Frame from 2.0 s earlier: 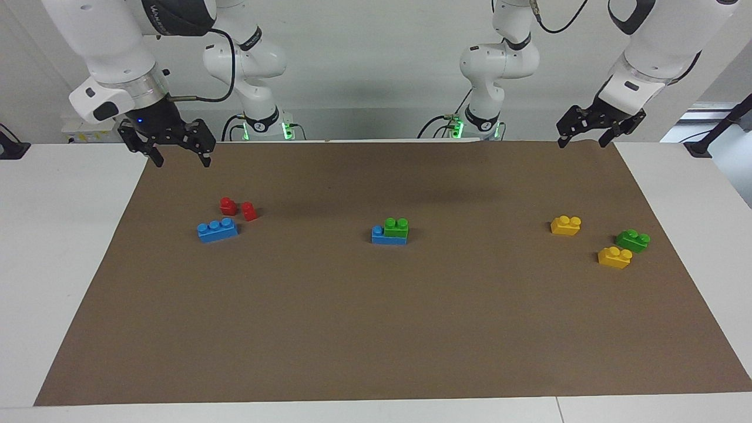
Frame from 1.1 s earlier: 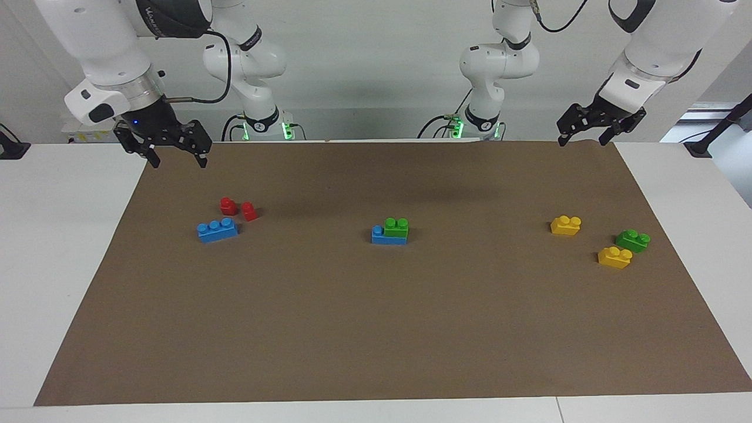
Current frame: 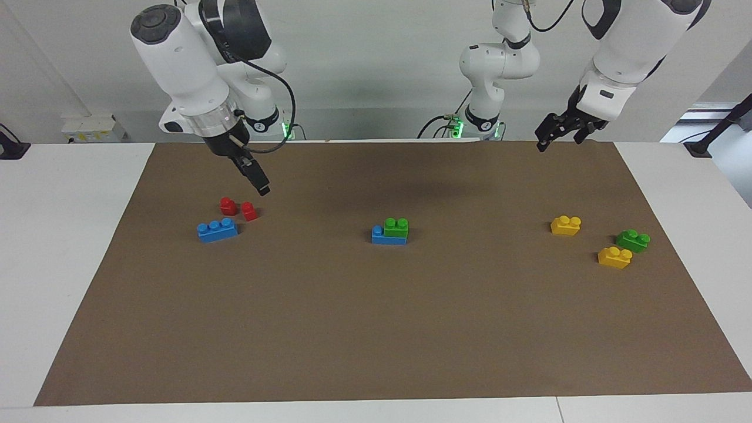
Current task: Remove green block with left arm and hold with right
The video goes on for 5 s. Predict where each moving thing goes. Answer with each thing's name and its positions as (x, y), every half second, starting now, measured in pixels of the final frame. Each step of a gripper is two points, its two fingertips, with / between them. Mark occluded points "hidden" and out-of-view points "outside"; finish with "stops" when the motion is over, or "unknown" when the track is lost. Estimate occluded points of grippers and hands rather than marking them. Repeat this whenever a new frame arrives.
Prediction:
robot's left gripper: (543, 149)/(576, 141) (515, 161)/(540, 144) (478, 173)/(490, 150) (444, 181)/(447, 155) (423, 204)/(419, 178) (413, 217)/(407, 191) (412, 226)/(405, 200) (409, 241)/(401, 215) stops
robot's right gripper: (246, 170)/(265, 192) (292, 181)/(300, 208) (323, 191)/(329, 217) (335, 194)/(335, 221) (345, 200)/(346, 226) (352, 213)/(355, 238) (363, 218)/(367, 243) (369, 221)/(373, 246) (373, 224)/(376, 248) (375, 228)/(378, 246) (378, 233)/(379, 243)

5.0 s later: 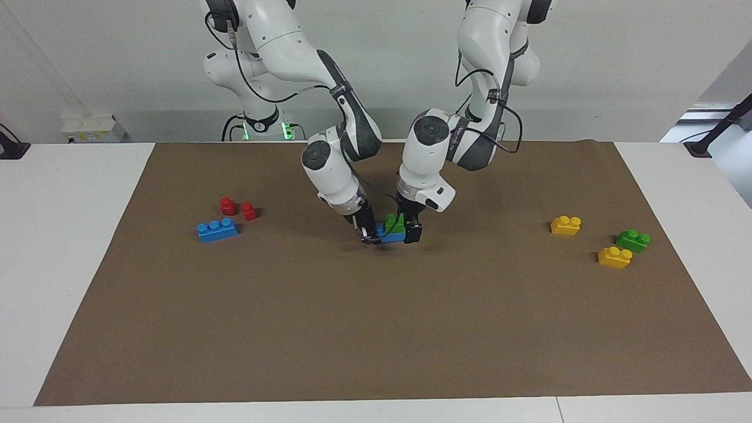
green block: (397, 224) (395, 225) (394, 227) (407, 216) (439, 213) (489, 222) (526, 226) (544, 232) (552, 237) (550, 249) (549, 255)
long blue block: (389, 234) (389, 234) (389, 236) (389, 236) (347, 240) (271, 240) (248, 248) (249, 254) stops
robot's left gripper: (408, 243)/(401, 217) (402, 237)/(399, 222) (400, 234)/(398, 225) (414, 224)/(411, 215) (446, 219)/(443, 209) (503, 232)/(501, 221) (532, 233)/(535, 224) (546, 241)/(547, 232) (562, 247)/(561, 237) (557, 257)/(559, 248) (556, 266)/(558, 257)
robot's right gripper: (378, 233)/(379, 243) (377, 235)/(378, 244) (376, 236)/(377, 245) (376, 237)/(377, 246) (338, 243)/(340, 252) (248, 244)/(250, 254) (236, 252)/(237, 262) (238, 258)/(237, 268) (239, 258)/(238, 268) (239, 252)/(239, 270) (218, 241)/(220, 268)

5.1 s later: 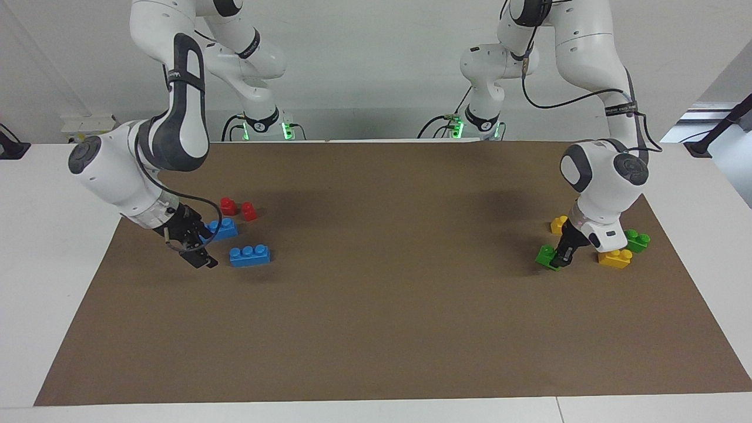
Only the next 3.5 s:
robot's left gripper: (556, 266)/(558, 257) (557, 268)/(565, 253) (561, 270)/(572, 249) (566, 251)/(584, 232) (567, 215)/(597, 205) (577, 170)/(613, 164) (571, 167)/(608, 163) (565, 166)/(602, 164)
robot's right gripper: (210, 238)/(215, 264) (186, 214)/(215, 225) (183, 186)/(222, 188) (173, 181)/(215, 181) stops

